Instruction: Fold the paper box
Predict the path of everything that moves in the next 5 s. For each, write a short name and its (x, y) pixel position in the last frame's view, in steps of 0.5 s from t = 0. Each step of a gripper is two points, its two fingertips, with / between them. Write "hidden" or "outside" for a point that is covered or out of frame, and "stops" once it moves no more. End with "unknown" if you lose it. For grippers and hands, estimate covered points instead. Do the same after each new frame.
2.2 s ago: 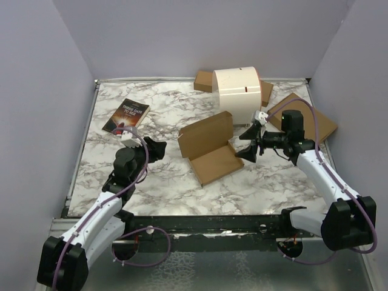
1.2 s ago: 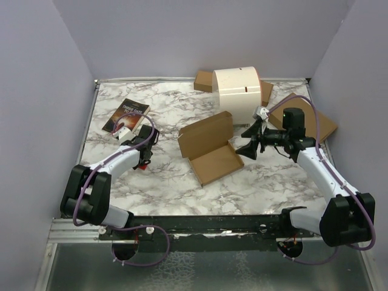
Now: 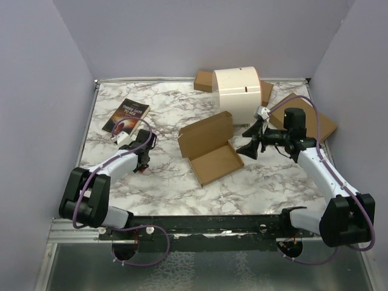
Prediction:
small red block: (143, 165) (149, 152) (183, 151) (212, 152) (218, 160) hidden (213, 162) (213, 162) (214, 163) (215, 164) (216, 165)
robot's left gripper: (135, 166)/(140, 162) (147, 155)/(153, 153) (183, 154)/(187, 157) (211, 155)/(215, 159) (214, 161)/(218, 166) (210, 157)/(216, 165) (194, 147)/(201, 154) (162, 141)/(177, 146) (175, 140)/(182, 142) (182, 139)/(183, 139) (191, 142)/(191, 142)
robot's right gripper: (237, 150)/(243, 135) (237, 150)/(243, 135) (238, 150)/(243, 135) (239, 148)/(246, 134) (243, 145)/(252, 132) (243, 144)/(252, 131) (242, 150)/(248, 131) (238, 141)/(240, 124) (238, 146)/(239, 129) (238, 146)/(240, 130) (246, 141)/(249, 127)

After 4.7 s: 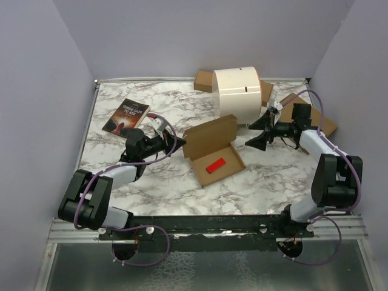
brown cardboard box with hinged lid: (213, 151) (216, 152) (219, 152) (222, 153) (221, 154) (217, 149) (205, 150) (198, 151) (196, 155) (194, 152) (189, 139)
small red block: (215, 165) (217, 165) (219, 165) (221, 165) (220, 168) (217, 162) (202, 163) (196, 164) (195, 167) (193, 164) (189, 150)
robot's left gripper: (185, 141)/(186, 141) (194, 141)/(194, 141) (195, 140)/(195, 141) (195, 140)/(195, 140) (195, 139)/(196, 139) (191, 138)/(192, 138) (181, 137)/(181, 137) (173, 140)/(174, 140) (174, 142)/(174, 142) (171, 143)/(171, 143) (163, 129)/(163, 129)
robot's right gripper: (245, 143)/(248, 128) (246, 137)/(250, 123) (247, 131)/(249, 123) (246, 131)/(246, 130) (245, 134)/(246, 134) (238, 128)/(239, 127) (227, 132)/(228, 131) (218, 132)/(218, 131) (219, 138)/(220, 138) (215, 135)/(216, 134) (207, 119)/(208, 119)

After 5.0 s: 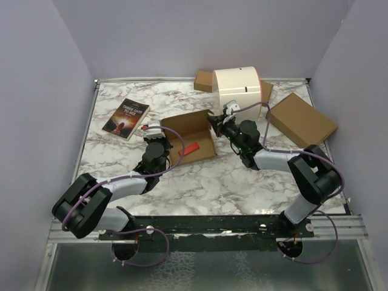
brown cardboard box with hinged lid: (189, 138) (189, 138) (189, 142) (189, 145) (189, 148) (189, 148) (188, 147) (187, 145) (186, 145) (187, 147) (186, 149)
robot's left gripper: (163, 128)/(164, 128) (165, 129)/(165, 129) (167, 132)/(167, 132) (167, 137)/(167, 137) (167, 140)/(167, 140) (166, 142)/(167, 142) (166, 141)/(166, 141) (164, 138)/(164, 138) (163, 137)/(164, 138) (165, 144)/(166, 144) (166, 150)/(170, 151)
robot's right gripper: (207, 118)/(208, 117) (208, 119)/(209, 119) (211, 127)/(212, 126) (210, 129)/(211, 129) (210, 133)/(212, 133) (208, 133)/(209, 133) (208, 133)/(209, 132) (206, 131)/(207, 130) (205, 131)/(206, 131) (207, 139)/(208, 139) (209, 145)/(210, 144)

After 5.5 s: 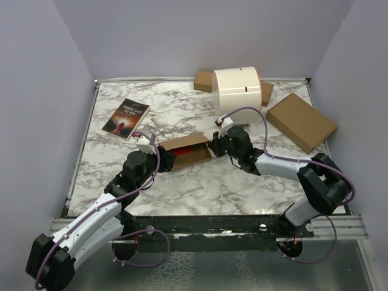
brown cardboard box with hinged lid: (186, 152) (187, 153) (187, 153) (186, 155) (186, 157) (185, 159) (184, 158) (185, 157) (184, 157) (185, 158) (213, 165)
robot's left gripper: (166, 155)/(176, 156) (172, 166)/(182, 167) (183, 138)/(188, 138) (182, 151)/(186, 151) (182, 157)/(185, 157) (182, 158)/(186, 158) (181, 159)/(185, 159) (170, 156)/(181, 156) (157, 139)/(172, 139) (175, 143)/(183, 144) (205, 148)/(211, 150)
robot's right gripper: (208, 145)/(209, 144) (208, 146)/(209, 145) (208, 146)/(209, 145) (208, 150)/(211, 148) (214, 159)/(219, 149) (192, 165)/(192, 163) (197, 167)/(198, 165) (205, 160)/(205, 155) (220, 150)/(220, 143) (227, 151)/(227, 142) (236, 151)/(239, 145)

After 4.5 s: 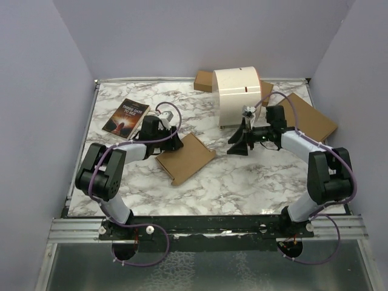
brown cardboard box with hinged lid: (186, 158) (213, 165) (215, 165) (216, 165) (217, 165) stops
robot's left gripper: (176, 143)/(183, 144) (205, 148)/(211, 150) (205, 140)/(214, 143) (186, 140)/(200, 143) (178, 165)/(190, 160) (183, 170)/(192, 163) (190, 170)/(198, 162) (193, 169)/(200, 164) (195, 169)/(201, 166) (193, 170)/(201, 165) (193, 172)/(198, 165)
robot's right gripper: (227, 151)/(228, 142) (236, 151)/(239, 145) (236, 155)/(239, 153) (235, 156)/(238, 155) (236, 156)/(237, 156) (236, 156)/(237, 156) stops

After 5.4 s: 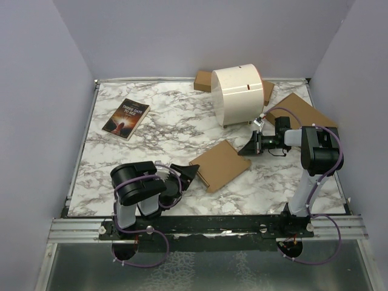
brown cardboard box with hinged lid: (219, 165) (219, 165) (219, 165) (218, 167) (219, 165) (219, 163) (216, 161) (212, 159) (210, 158) (212, 157) (214, 156)
robot's left gripper: (193, 173)/(198, 165) (196, 172)/(200, 165) (197, 171)/(199, 167) (194, 171)/(197, 168) (194, 168)/(196, 165) (199, 164)/(201, 160) (193, 163)/(196, 158) (191, 161)/(193, 155) (190, 159)/(193, 153) (191, 158)/(193, 152) (189, 162)/(194, 147)
robot's right gripper: (239, 153)/(239, 153) (239, 153)/(239, 153) (239, 153)/(240, 154) (244, 147)/(247, 146) (247, 140)/(251, 134) (244, 144)/(245, 128) (232, 172)/(228, 145) (224, 182)/(219, 159) (217, 173)/(215, 156) (215, 163)/(215, 155) (215, 162)/(216, 155)

